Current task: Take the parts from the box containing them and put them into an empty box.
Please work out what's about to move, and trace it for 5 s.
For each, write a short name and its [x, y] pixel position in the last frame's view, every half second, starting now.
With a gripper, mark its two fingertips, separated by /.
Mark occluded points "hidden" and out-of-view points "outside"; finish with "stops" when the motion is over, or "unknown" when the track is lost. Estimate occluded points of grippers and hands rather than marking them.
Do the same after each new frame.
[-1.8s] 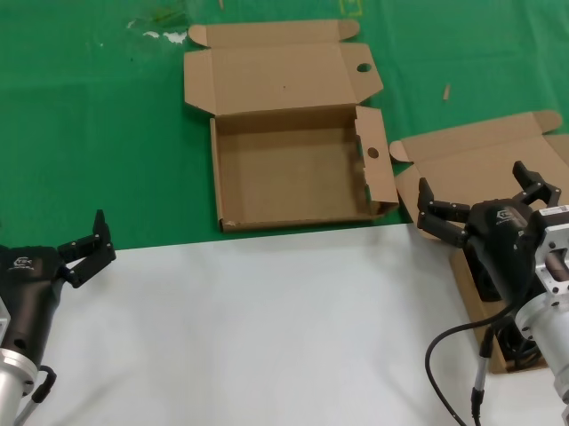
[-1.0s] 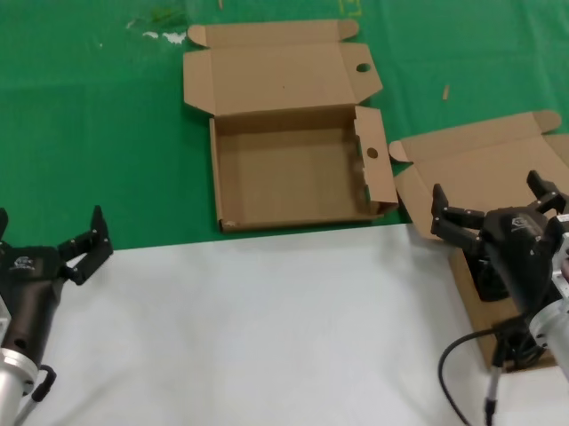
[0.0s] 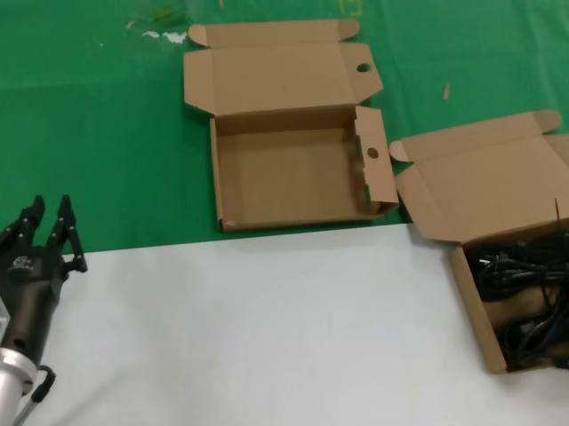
bundled black power cord: [542, 264] [542, 266] [542, 267] [542, 269] [541, 259] [455, 203] [349, 143] [325, 151] [313, 154] stops
robot's right gripper: [539, 358]/[542, 261] [555, 341]/[534, 256] [544, 313]/[528, 249] [535, 293]/[528, 262] [540, 283]/[536, 269] [460, 189]/[456, 176] [333, 148]/[331, 137] [304, 152]/[303, 140] [295, 151]/[296, 121] [295, 161]/[301, 108] [285, 175]/[306, 101]

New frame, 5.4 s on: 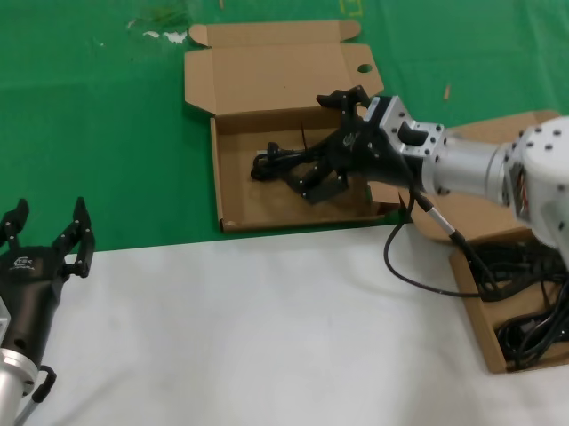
robot's left gripper: [28, 201]/[71, 200] [12, 205]/[85, 204] outside/[95, 210] stops
robot's right gripper: [281, 178]/[319, 105] [295, 177]/[351, 116] [333, 178]/[405, 134] [394, 184]/[479, 160] [418, 188]/[507, 171] stops

